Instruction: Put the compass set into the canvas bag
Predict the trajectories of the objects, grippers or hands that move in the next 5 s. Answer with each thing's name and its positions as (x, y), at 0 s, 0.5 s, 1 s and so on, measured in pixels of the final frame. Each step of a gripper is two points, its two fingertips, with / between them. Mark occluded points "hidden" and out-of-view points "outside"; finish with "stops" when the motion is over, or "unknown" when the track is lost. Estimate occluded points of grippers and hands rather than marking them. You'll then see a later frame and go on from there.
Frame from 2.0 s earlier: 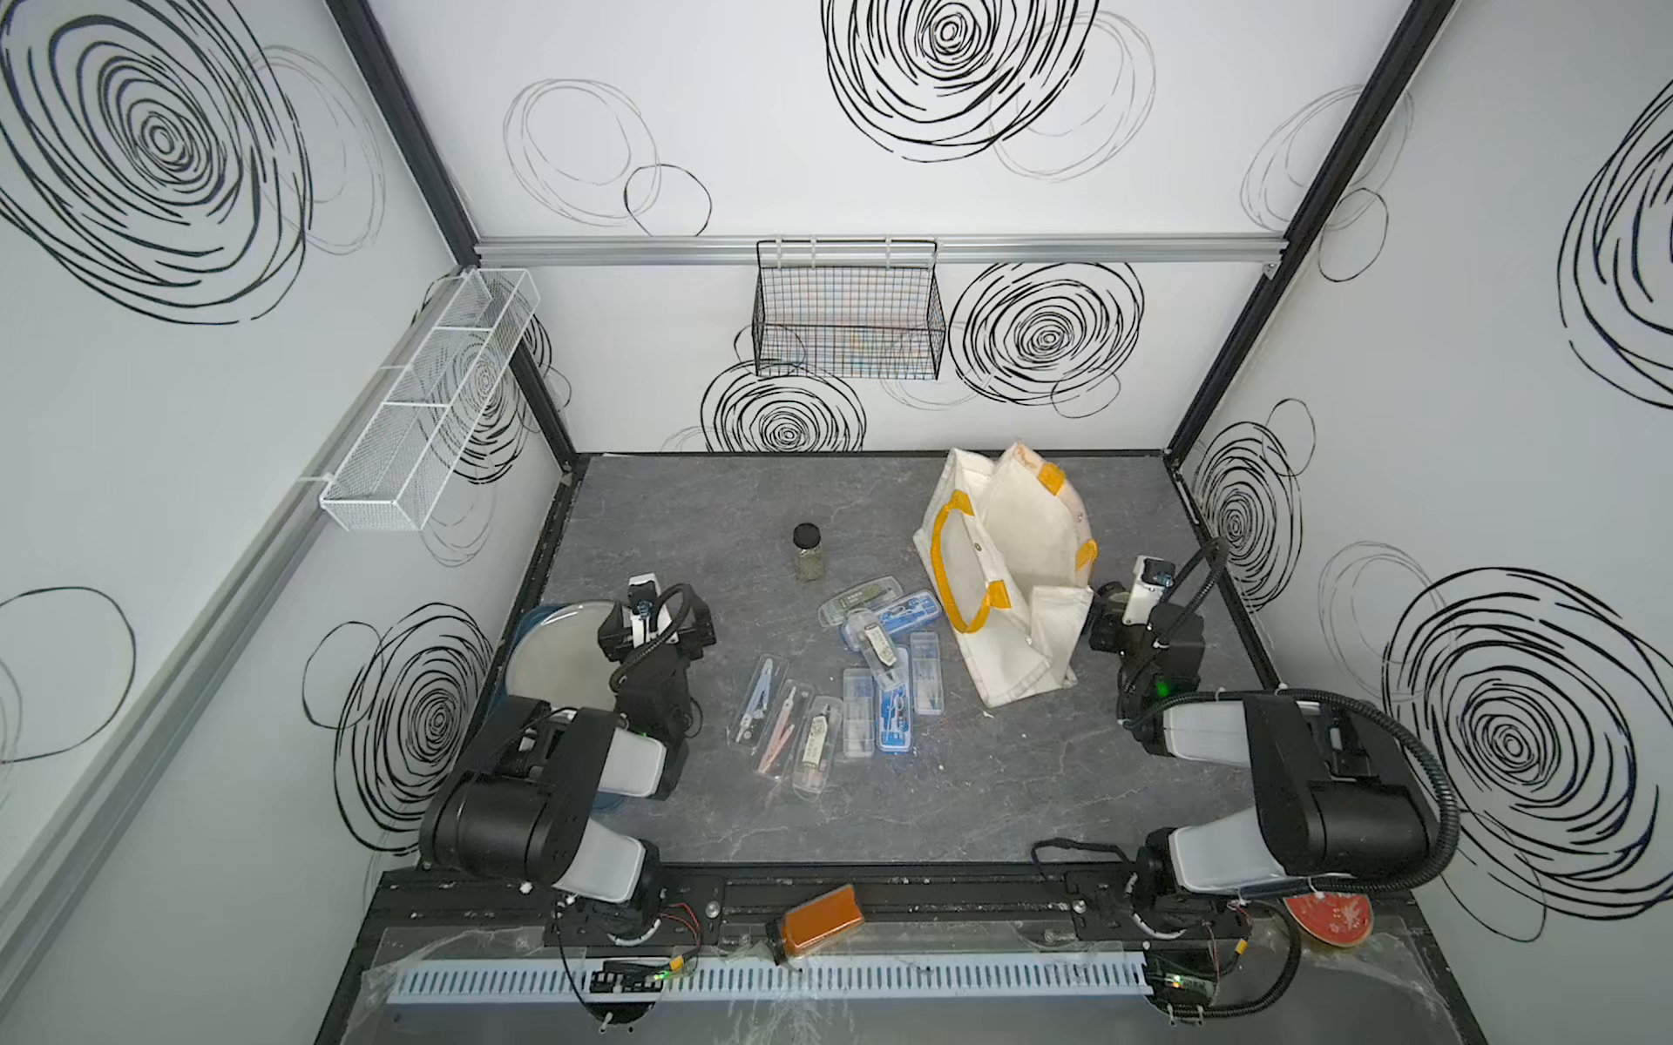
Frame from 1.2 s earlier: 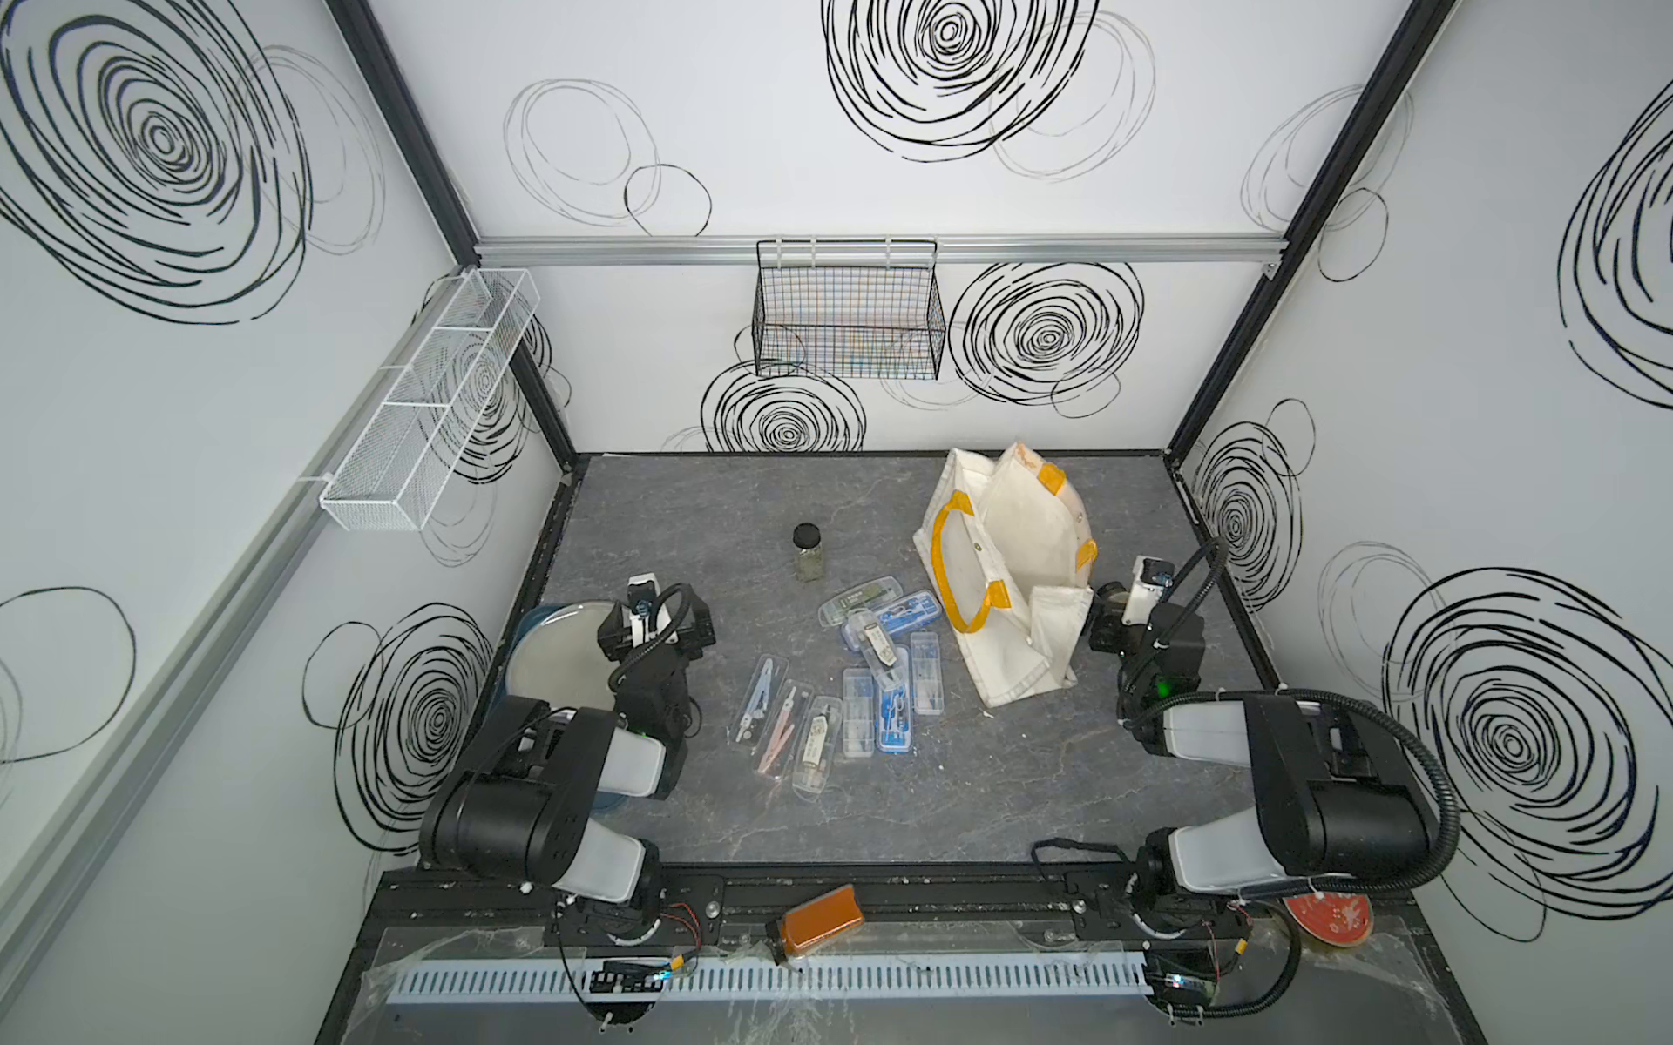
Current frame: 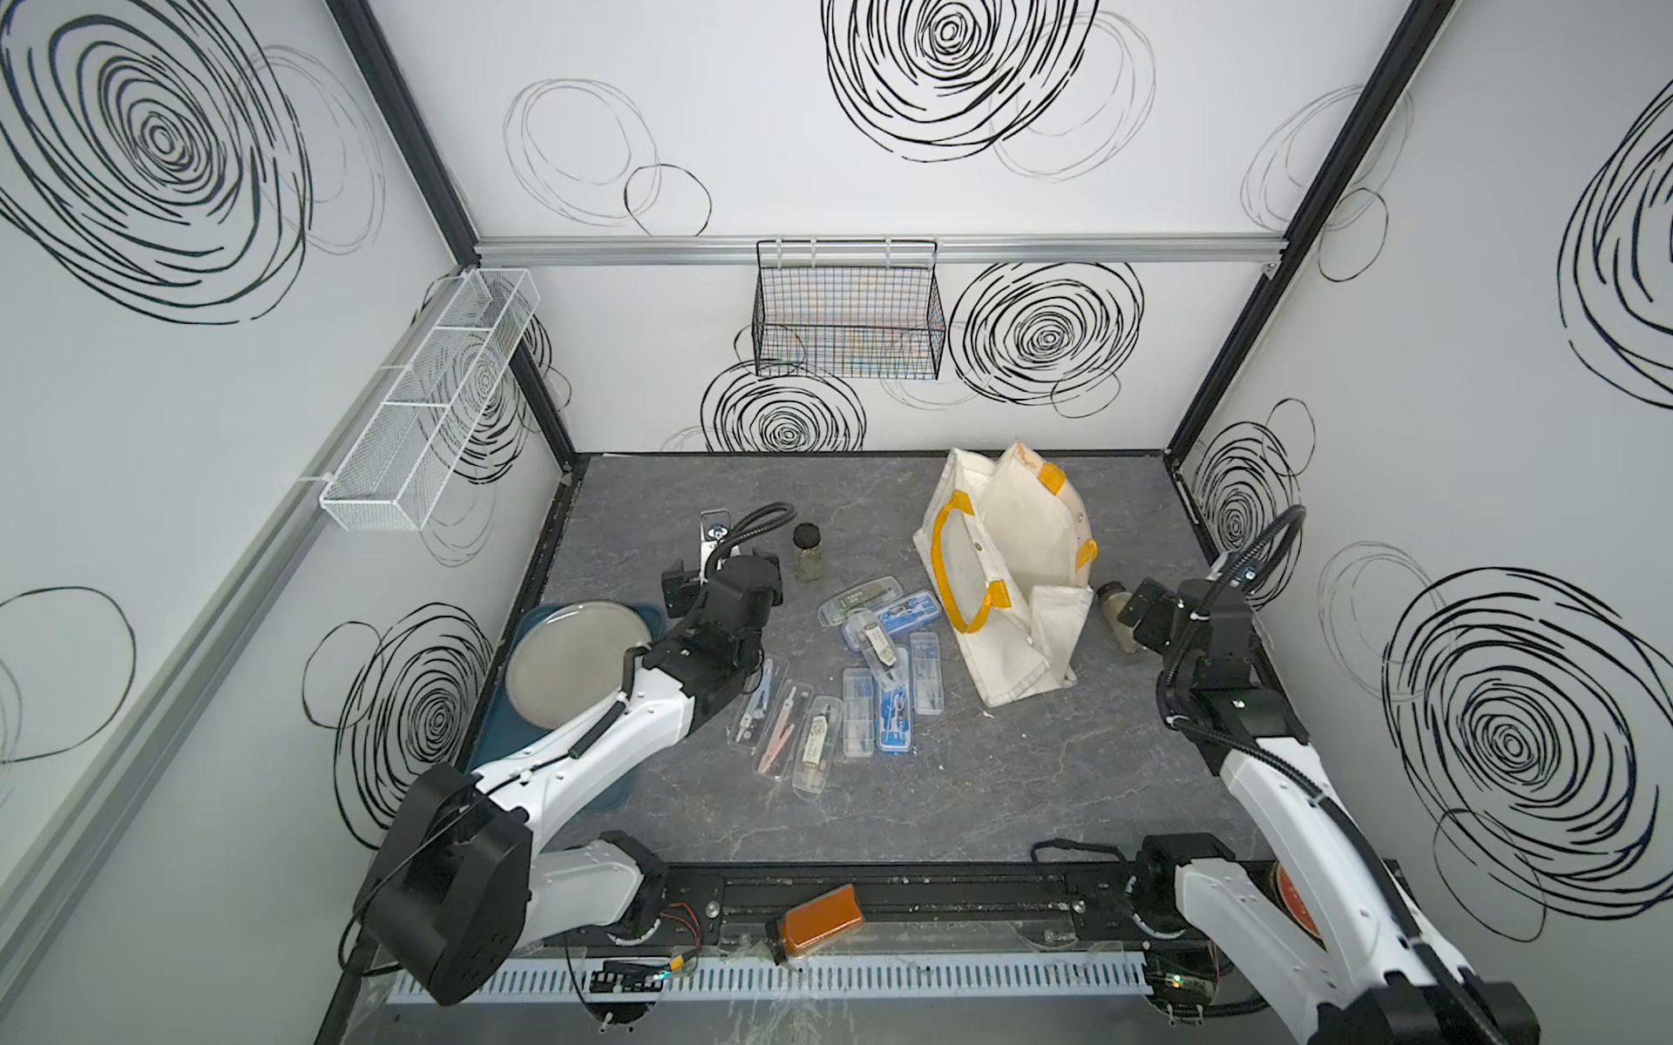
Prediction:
clear case with light blue compass: (756, 705) (756, 705) (755, 705) (753, 705) (754, 707) (760, 711) (765, 676) (781, 647) (789, 632) (789, 628) (791, 606)
robot's left gripper: (684, 564)/(754, 553) (704, 625)/(769, 613) (724, 656)/(785, 647) (743, 667)/(794, 662) (753, 664)/(789, 661) (750, 657)/(779, 653) (744, 614)/(772, 606) (759, 587)/(785, 578) (766, 576)/(790, 566) (763, 575)/(787, 564) (734, 582)/(783, 558)
robot's right gripper: (1148, 587)/(1219, 624) (1061, 525)/(1136, 532) (864, 569)/(923, 537) (832, 589)/(887, 565) (833, 584)/(887, 564) (828, 595)/(880, 575) (818, 605)/(865, 583) (803, 634)/(835, 610) (783, 626)/(805, 613) (785, 617)/(792, 614) (787, 606)/(794, 603)

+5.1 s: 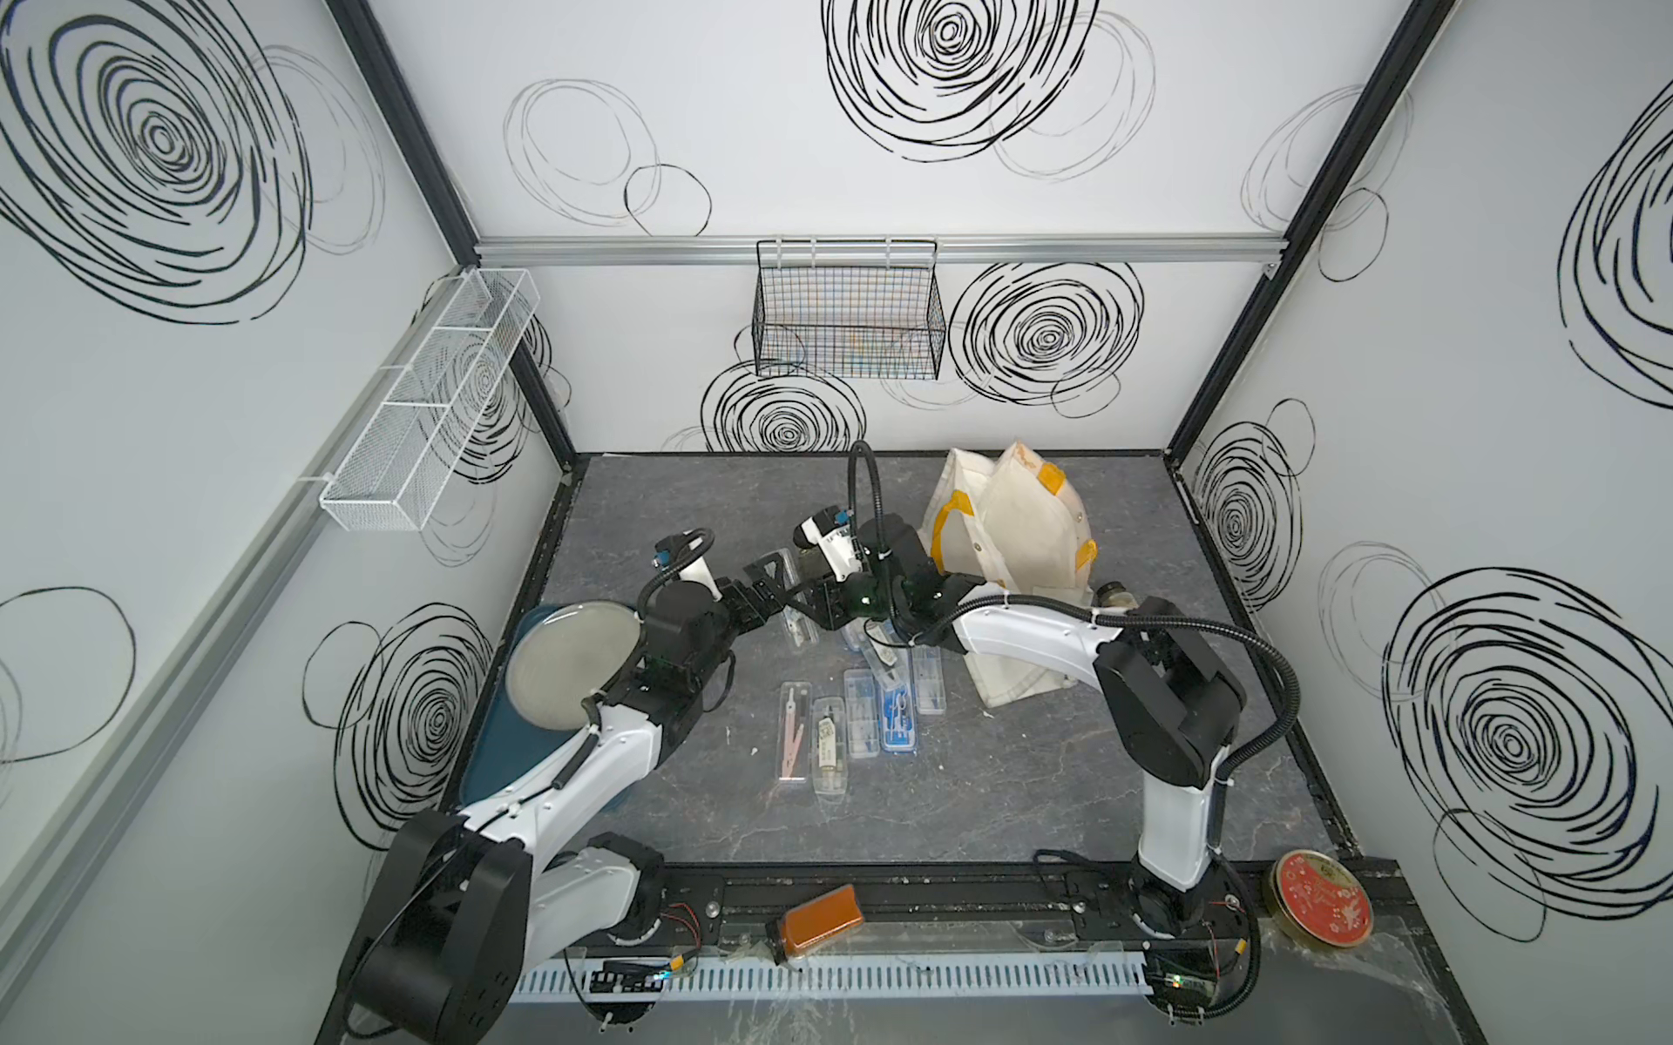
clear case with light blue compass: (792, 601) (885, 498) (973, 455) hidden hidden hidden hidden hidden hidden hidden hidden
robot's left gripper: (730, 580)/(779, 558) (728, 599)/(782, 584) (742, 616)/(798, 602) (758, 627)/(816, 613) (762, 655)/(826, 648) (756, 688)/(820, 680) (762, 704)/(814, 694) (782, 686)/(821, 679) (776, 692)/(816, 686) stops
robot's right gripper: (789, 595)/(796, 591) (880, 466)/(890, 464) (996, 486)/(1007, 486) (1008, 541)/(1019, 540) (995, 518)/(1023, 517) (920, 515)/(951, 502) (865, 564)/(892, 548) (855, 572)/(881, 556) stops

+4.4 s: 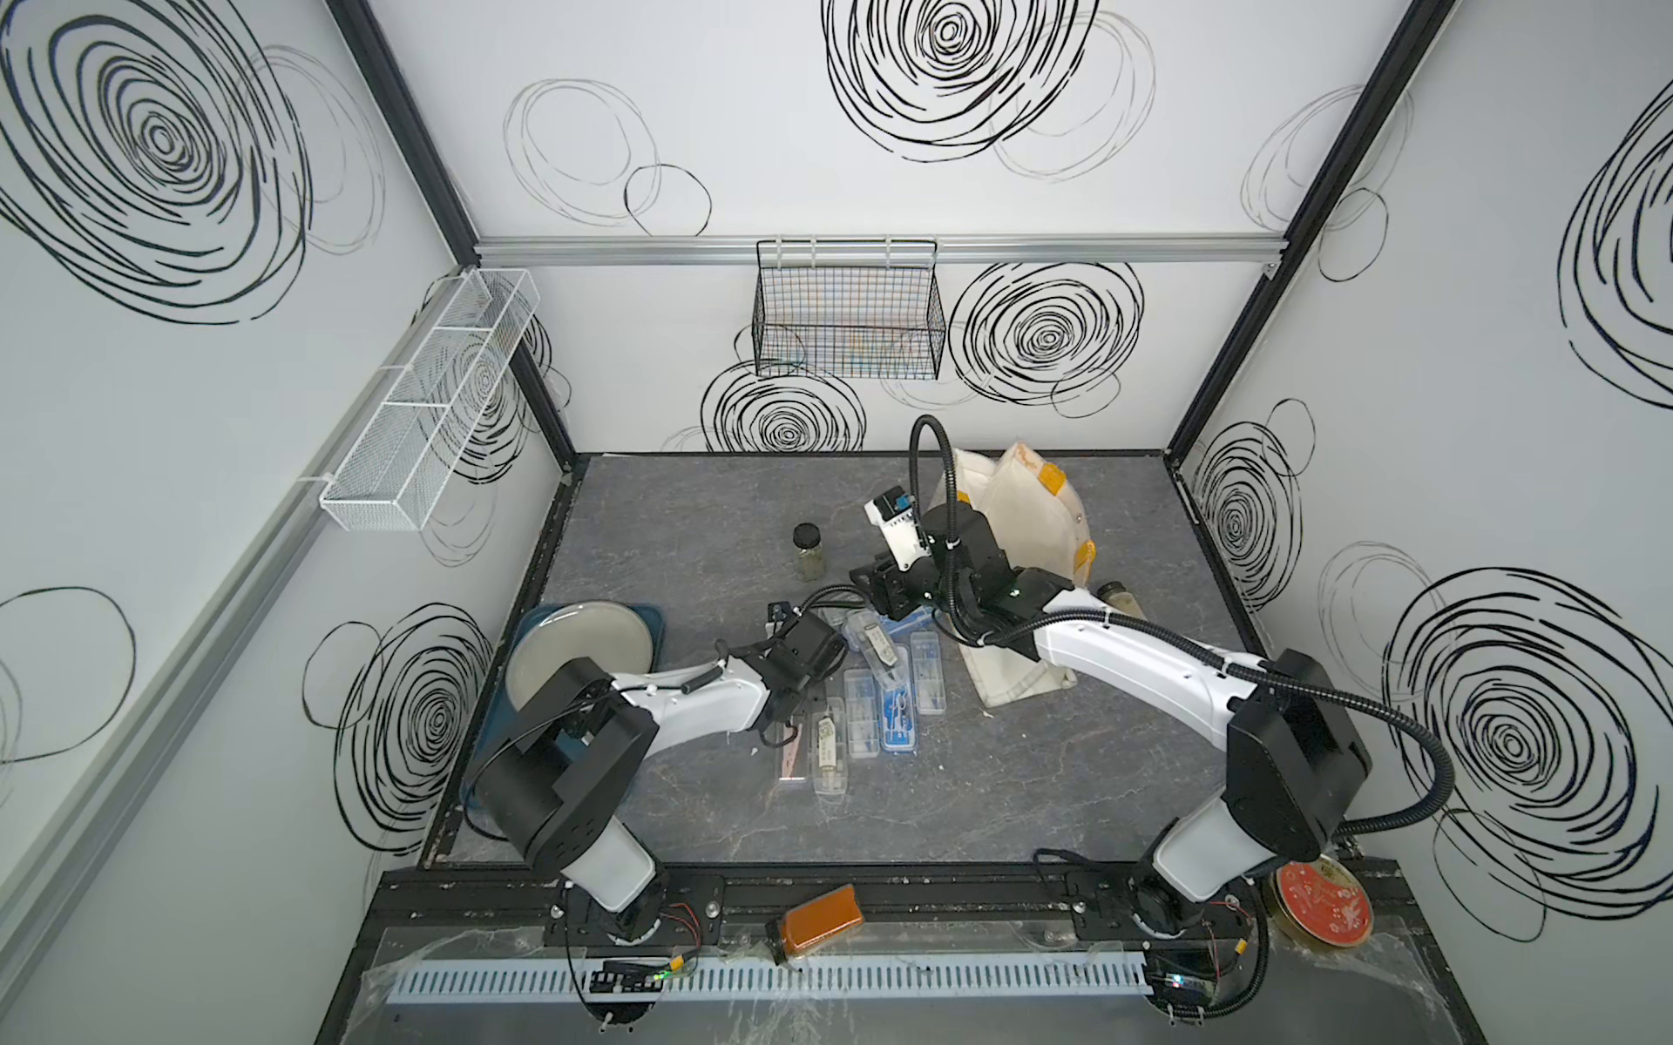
clear case with pink compass: (792, 734) (787, 712) (781, 691) (792, 656) (803, 632) (808, 619) (812, 601) (888, 510) hidden hidden hidden
robot's left gripper: (776, 692)/(813, 688) (779, 687)/(809, 684) (761, 641)/(790, 633) (769, 595)/(795, 589) (777, 572)/(801, 566) (777, 567)/(801, 560) (762, 565)/(809, 549) (739, 571)/(788, 557) (748, 609)/(801, 592) (789, 621)/(845, 609) (818, 610)/(881, 601)
robot's right gripper: (851, 576)/(876, 560) (850, 577)/(876, 561) (842, 585)/(874, 562) (818, 635)/(838, 608) (799, 614)/(816, 596) (794, 599)/(802, 591) (796, 589)/(802, 583) (857, 506)/(866, 502) (1004, 445)/(1015, 445) (1018, 514)/(1030, 514) (1005, 515)/(1026, 515)

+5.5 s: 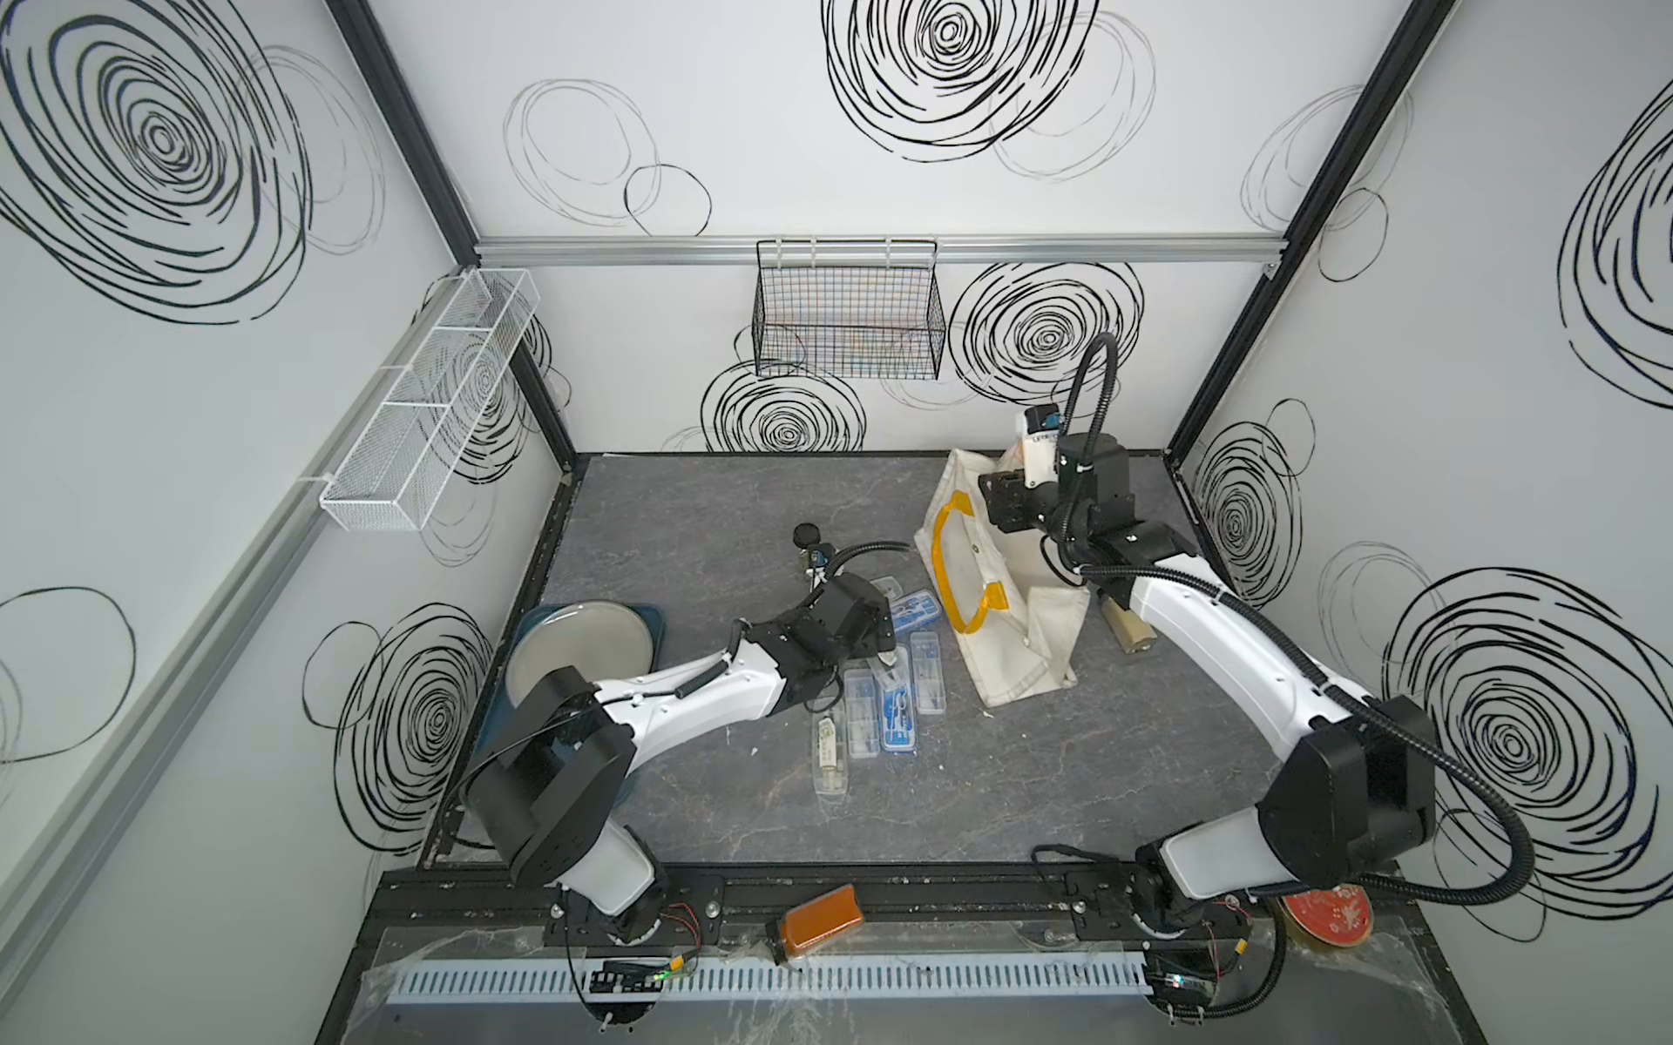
clear compass case with white label: (876, 648) (876, 648) hidden hidden hidden hidden (852, 596) (852, 596) (852, 590) (883, 532) (1030, 473)
robot's left gripper: (820, 619)/(883, 612) (820, 624)/(883, 615) (841, 640)/(903, 638) (861, 650)/(904, 649) (860, 653)/(891, 653) (832, 626)/(861, 623) (848, 600)/(873, 601) (848, 597)/(873, 598) (835, 594)/(883, 595) (806, 598)/(857, 594) (788, 641)/(847, 633)
robot's right gripper: (978, 481)/(1013, 476) (898, 562)/(932, 539) (938, 558)/(980, 538) (938, 554)/(980, 534) (931, 556)/(973, 535) (898, 537)/(938, 519) (845, 540)/(871, 530) (831, 557)/(848, 552) (830, 561)/(838, 559) (849, 501)/(858, 498) (1013, 425)/(1026, 425)

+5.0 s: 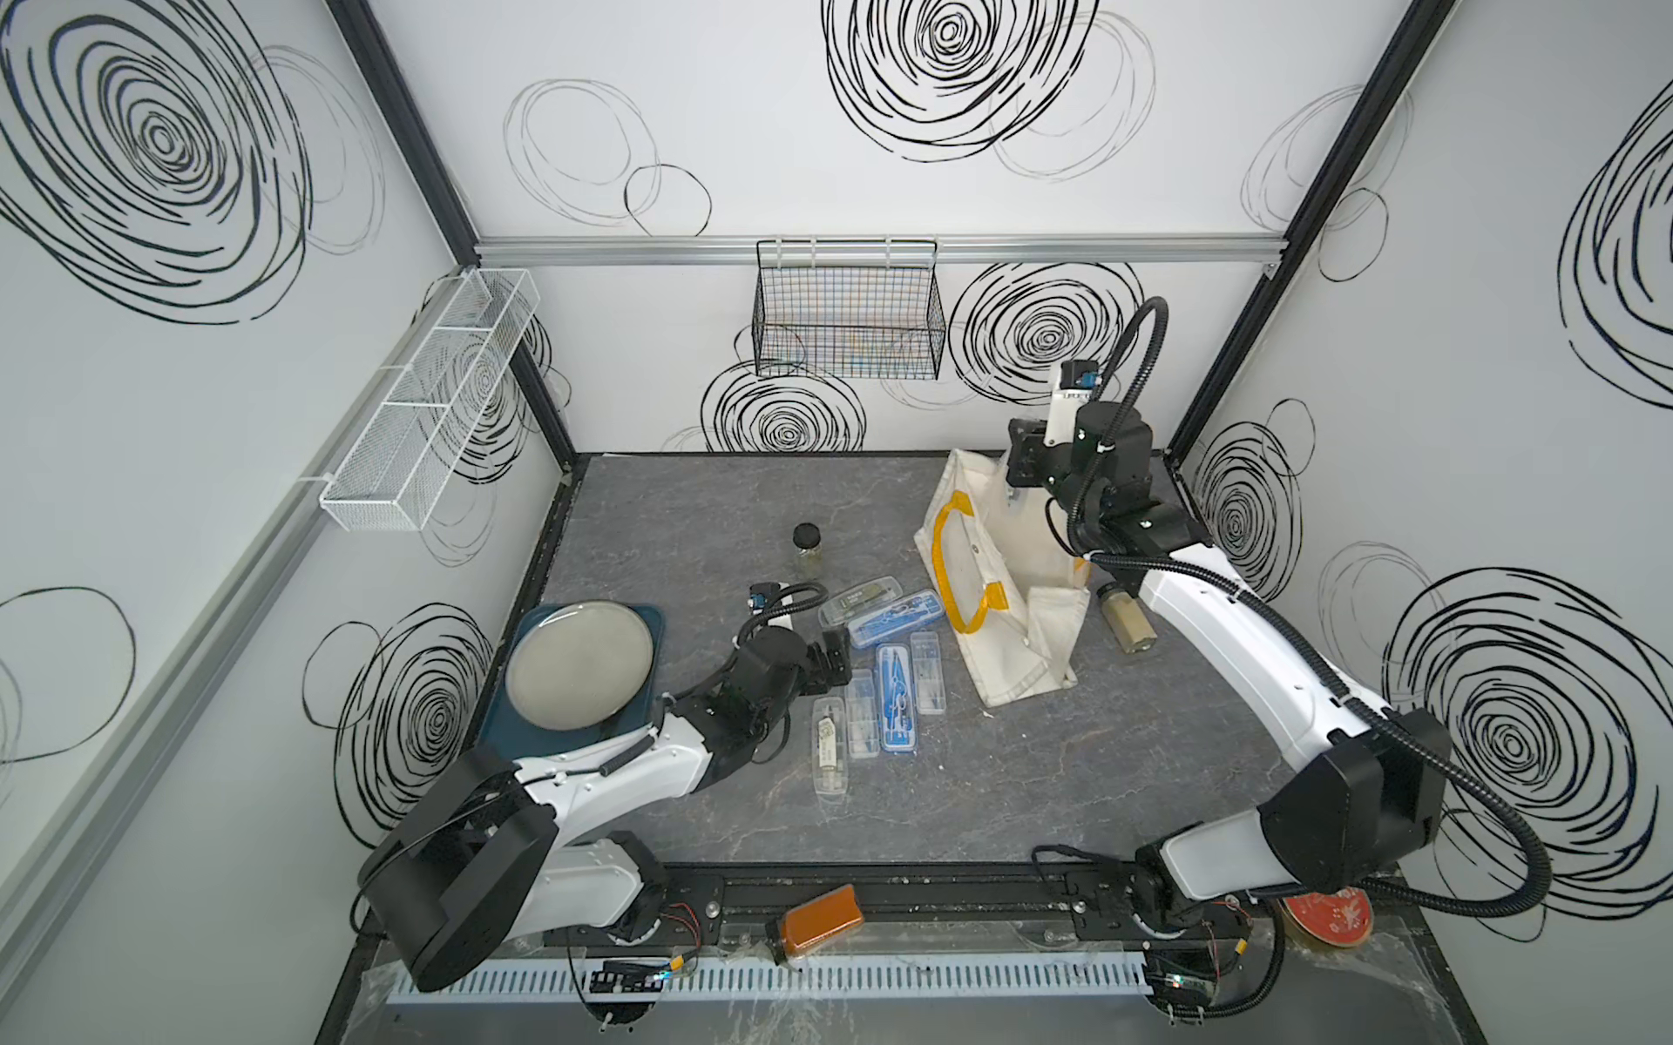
robot's left gripper: (788, 641)/(847, 633) (806, 648)/(866, 643) (812, 655)/(872, 650) (816, 652)/(876, 647) (805, 665)/(869, 663) (804, 736)/(871, 744) (799, 759)/(855, 762) (816, 744)/(858, 746) (800, 755)/(847, 760) (810, 750)/(843, 753) (790, 701)/(821, 698)
robot's right gripper: (1013, 425)/(1026, 425) (1012, 494)/(1023, 494) (1003, 490)/(1022, 490) (987, 485)/(1015, 484) (896, 528)/(924, 515) (910, 542)/(939, 531) (911, 538)/(941, 529) (915, 535)/(946, 525) (916, 538)/(947, 527) (914, 534)/(944, 523) (894, 531)/(923, 519)

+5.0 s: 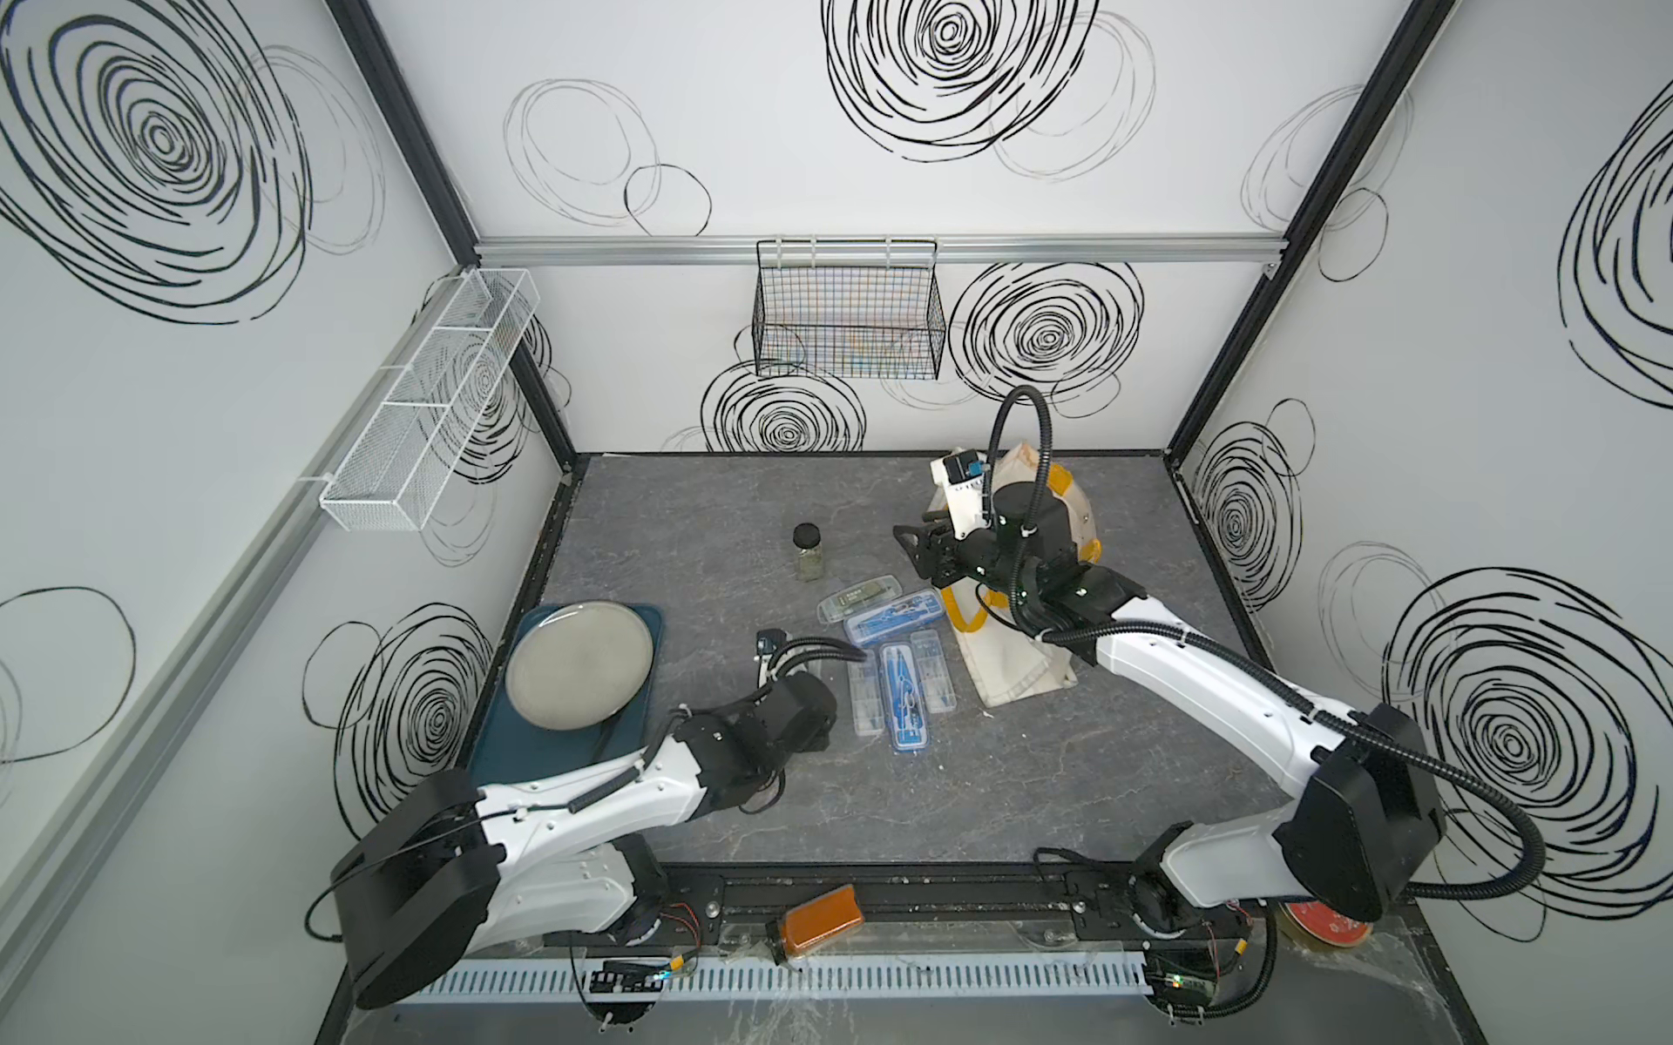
clear compass case with beige label: hidden (823, 606) (834, 596) (836, 596) (839, 593) (873, 554) (1025, 470) hidden hidden hidden hidden
robot's left gripper: (790, 701)/(821, 698) (814, 623)/(842, 618) (830, 613)/(857, 609) (834, 608)/(860, 604) (833, 605)/(870, 600) (812, 612)/(863, 604) (822, 630)/(876, 623) (837, 639)/(899, 638) (830, 649)/(893, 650) (839, 677)/(903, 685) (833, 687)/(889, 691)
robot's right gripper: (894, 531)/(923, 519) (844, 557)/(870, 543) (821, 562)/(842, 552) (822, 558)/(848, 548) (825, 556)/(834, 553) (856, 517)/(866, 514) (1010, 417)/(1023, 416) (1011, 502)/(1023, 502) (1007, 479)/(1036, 480) (977, 500)/(1007, 495) (962, 508)/(992, 501)

